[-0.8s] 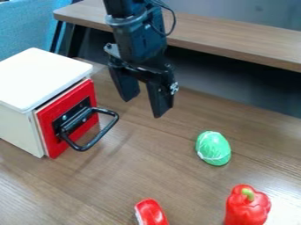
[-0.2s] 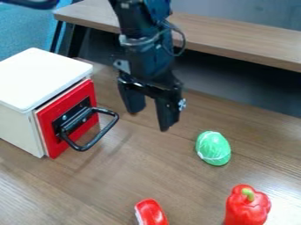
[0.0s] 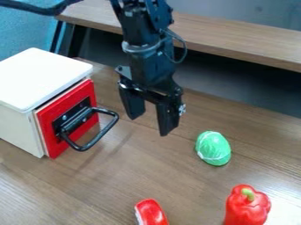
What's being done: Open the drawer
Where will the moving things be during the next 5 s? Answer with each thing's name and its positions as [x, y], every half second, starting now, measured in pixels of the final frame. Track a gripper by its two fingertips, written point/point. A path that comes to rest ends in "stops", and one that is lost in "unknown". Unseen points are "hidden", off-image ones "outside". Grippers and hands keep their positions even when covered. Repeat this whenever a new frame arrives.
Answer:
red-fronted wooden drawer with black handle: [46, 109] [46, 109] [46, 109] [46, 109] [47, 109] [48, 110] [55, 112] [69, 118] [83, 124] [86, 126] [87, 126]
black robot gripper: [135, 118]/[165, 135] [106, 123]/[135, 138] [95, 126]/[123, 139] [93, 130]/[120, 144] [95, 137]/[122, 150] [97, 143]/[125, 156] [105, 150]/[133, 164] [122, 157]/[149, 173] [138, 165]/[166, 182] [142, 168]/[169, 185] [142, 161]/[170, 179]

